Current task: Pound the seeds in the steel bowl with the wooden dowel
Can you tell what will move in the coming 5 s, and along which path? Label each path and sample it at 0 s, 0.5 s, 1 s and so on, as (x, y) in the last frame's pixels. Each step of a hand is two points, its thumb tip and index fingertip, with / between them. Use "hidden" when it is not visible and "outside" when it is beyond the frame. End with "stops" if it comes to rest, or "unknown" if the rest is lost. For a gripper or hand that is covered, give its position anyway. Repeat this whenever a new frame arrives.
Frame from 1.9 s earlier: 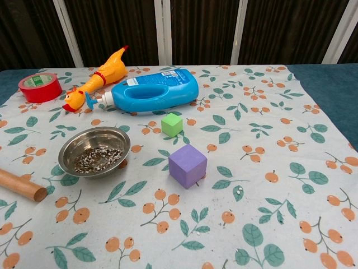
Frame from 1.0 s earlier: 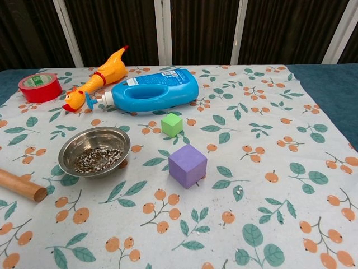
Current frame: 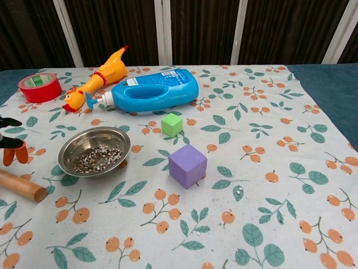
wooden dowel: (20, 185) (20, 186) (18, 190) (24, 177) (20, 131) (14, 66) (53, 60) (73, 67) (77, 83) (86, 97) (85, 105)
robot hand with orange fingertips: (0, 193)/(7, 165) (11, 200)/(15, 174) (16, 201)/(16, 178) (26, 187)/(12, 175) (22, 144)/(7, 132) (29, 47)/(23, 28) (61, 25)/(64, 13) (73, 34)/(79, 25) (77, 57)/(83, 45) (84, 72)/(91, 62) (84, 81)/(91, 71)

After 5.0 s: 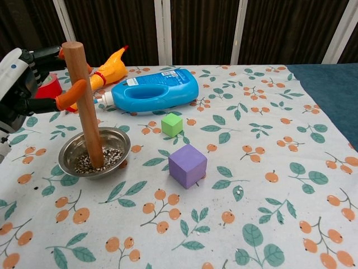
wooden dowel: (85, 105) (83, 93) (80, 92) (81, 102) (80, 107) (76, 73) (29, 42) (1, 38) (8, 103) (14, 136) (23, 150)
robot hand with orange fingertips: (84, 81)/(91, 71) (80, 69)/(87, 58) (77, 67)/(85, 56) (79, 78)/(86, 67) (78, 84)/(84, 72) (71, 46)/(79, 36) outside outside (0, 141)/(1, 127) (8, 148)/(2, 135) (12, 155)/(7, 140)

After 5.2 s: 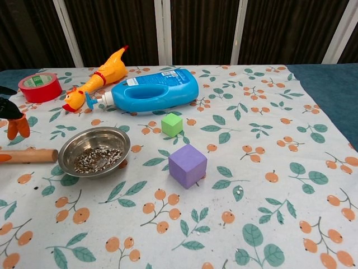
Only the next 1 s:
robot hand with orange fingertips: (11, 157)/(11, 139) (0, 112)/(17, 92) outside

